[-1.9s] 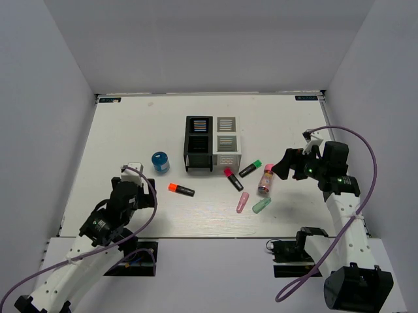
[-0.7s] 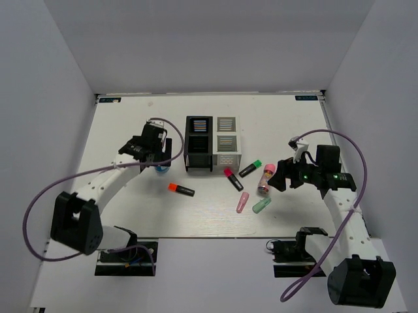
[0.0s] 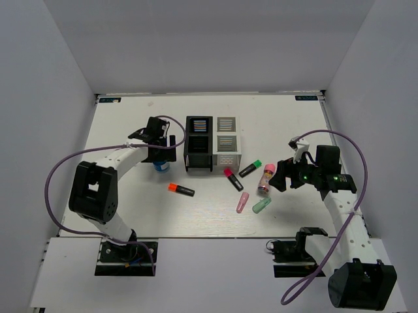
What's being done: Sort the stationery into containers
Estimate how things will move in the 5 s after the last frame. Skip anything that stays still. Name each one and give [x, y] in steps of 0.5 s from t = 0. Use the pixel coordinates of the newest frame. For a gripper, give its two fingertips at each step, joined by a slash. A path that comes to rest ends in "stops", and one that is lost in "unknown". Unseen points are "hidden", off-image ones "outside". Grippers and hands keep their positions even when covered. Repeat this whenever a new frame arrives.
blue jar: [161, 162] [161, 161] [177, 121] [194, 117] [199, 122] [200, 127] stops
clear bottle with pink cap: [266, 179] [267, 180] [268, 181] [267, 180] [266, 180] [266, 180] [267, 180] [266, 180] [267, 180] [267, 172] [265, 152]
robot's left gripper: [153, 161]/[172, 160] [154, 161]/[169, 161] [163, 118]/[179, 118] [188, 117]/[203, 116] [190, 118]/[205, 117] [189, 122]/[206, 122] [198, 112]/[198, 112] [150, 172]/[172, 176] [142, 191]/[163, 194] [139, 197]/[160, 199] [138, 200]/[159, 201]
robot's right gripper: [269, 181]/[285, 174] [270, 181]/[285, 174] [273, 180]/[277, 178] [274, 180]/[274, 180] [274, 180]/[274, 180] [272, 181]/[277, 179] [277, 178]/[277, 178] [269, 165]/[283, 166] [262, 165]/[277, 168] [264, 175]/[276, 178] [263, 175]/[272, 177]

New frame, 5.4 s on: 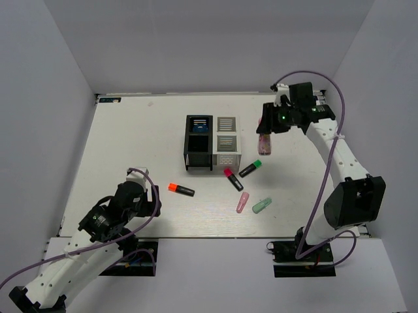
clear bottle with pink cap: [264, 136] [229, 118] [227, 109] [228, 116] [228, 126] stops
black highlighter with orange cap: [182, 190] [182, 190] [182, 190] [182, 190] [182, 190] [182, 190] [182, 190] [181, 190] [179, 193] [182, 166] hidden
robot's left gripper: [139, 202]/[160, 203] [141, 203]/[161, 204] [141, 205]/[161, 206] [142, 205]/[162, 206] [157, 205]/[158, 205] [163, 199]/[178, 187] [166, 191]/[174, 176] [170, 195]/[178, 181] [172, 195]/[175, 190] [173, 165]/[180, 162] [192, 125]/[199, 126]
robot's right gripper: [257, 131]/[266, 130] [222, 115]/[227, 111] [220, 106]/[225, 101] [222, 115]/[227, 109] [227, 114]/[227, 114] [243, 139]/[243, 139] [253, 161]/[253, 161] [260, 159]/[260, 159] [265, 156]/[265, 156] [263, 161]/[263, 161] [259, 171]/[260, 167]

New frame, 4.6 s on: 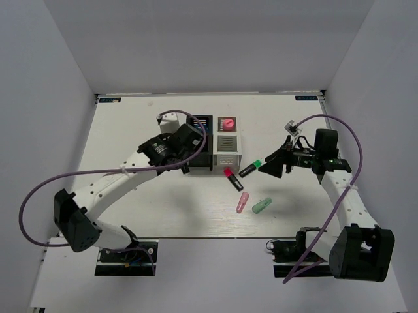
black highlighter with orange cap: [183, 162] hidden hidden hidden [194, 153] stops
black highlighter with green cap: [250, 169] [250, 169] [250, 169] [250, 169] [250, 169] [251, 170] [256, 184] [251, 174] [235, 142] hidden [266, 110]
robot's left gripper: [175, 153]/[182, 151] [195, 123]/[202, 124] [193, 127]/[201, 128] [198, 128]/[198, 128] [159, 181]/[177, 185] [141, 198]/[160, 201] [138, 201]/[157, 203] [138, 203]/[157, 205] [139, 205]/[157, 207] [141, 205]/[157, 207] [143, 204]/[160, 208]
robot's right gripper: [258, 167]/[264, 159] [258, 175]/[262, 164] [259, 176]/[264, 163] [267, 166]/[267, 158] [266, 166]/[262, 154] [258, 166]/[253, 157] [264, 173]/[261, 170] [266, 167]/[264, 163] [235, 128]/[235, 128] [232, 125]/[235, 107] [275, 92]/[288, 91]

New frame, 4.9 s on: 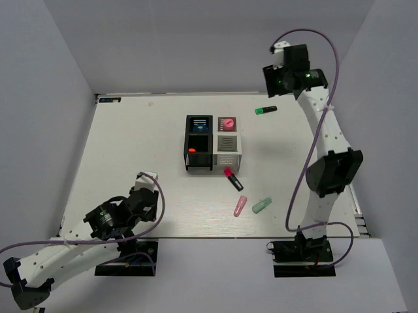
black highlighter with green cap: [266, 110] [266, 110] [266, 110] [266, 110] [268, 116] [274, 129] [274, 129] stops
robot's right gripper: [268, 92]/[282, 87] [265, 112]/[269, 113] [266, 101]/[266, 101] [267, 103]/[267, 103] [263, 110]/[263, 110] [269, 132]/[269, 132] [281, 100]/[288, 100] [271, 122]/[281, 123] [271, 128]/[280, 129] [271, 129]/[278, 130] [270, 139]/[276, 141]

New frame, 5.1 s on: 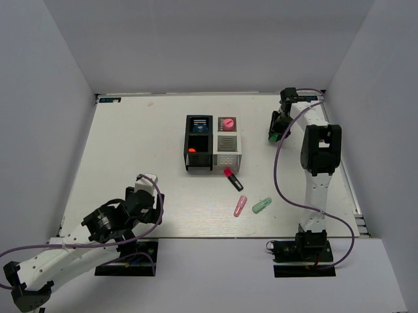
black highlighter with green cap: [276, 132] [276, 130] [276, 130] [276, 130] [277, 130] [272, 136] [260, 132] [232, 123] [201, 129] [195, 133] [194, 137]
robot's right gripper: [270, 139]/[277, 141] [273, 130]/[282, 132] [273, 128]/[281, 130] [274, 131]/[281, 132] [276, 133]/[281, 134] [268, 147]/[273, 147] [261, 133]/[265, 133] [232, 126]/[234, 125] [199, 132]/[200, 129] [195, 137]/[195, 133] [193, 140]/[193, 136]

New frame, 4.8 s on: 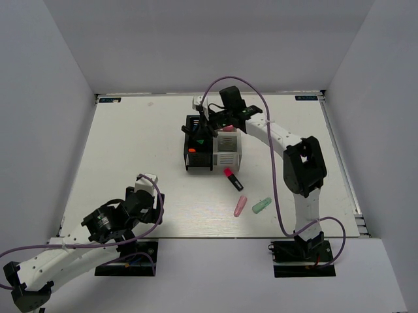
black highlighter with pink cap: [233, 179] [233, 179] [233, 179] [233, 179] [233, 179] [233, 179] [233, 179] [234, 182] [233, 184] [223, 171] [209, 146]
robot's left gripper: [143, 205]/[162, 210] [143, 205]/[162, 210] [143, 205]/[162, 210] [159, 205]/[168, 209] [160, 202]/[176, 208] [153, 204]/[170, 210] [151, 206]/[168, 211] stops
robot's right gripper: [193, 138]/[193, 134] [194, 143]/[194, 137] [195, 140]/[195, 140] [226, 146]/[227, 144] [251, 191]/[257, 184] [238, 187]/[246, 180] [232, 185]/[240, 179] [234, 181]/[238, 178] [238, 195]/[241, 191] [221, 168]/[223, 163] [214, 146]/[213, 140]

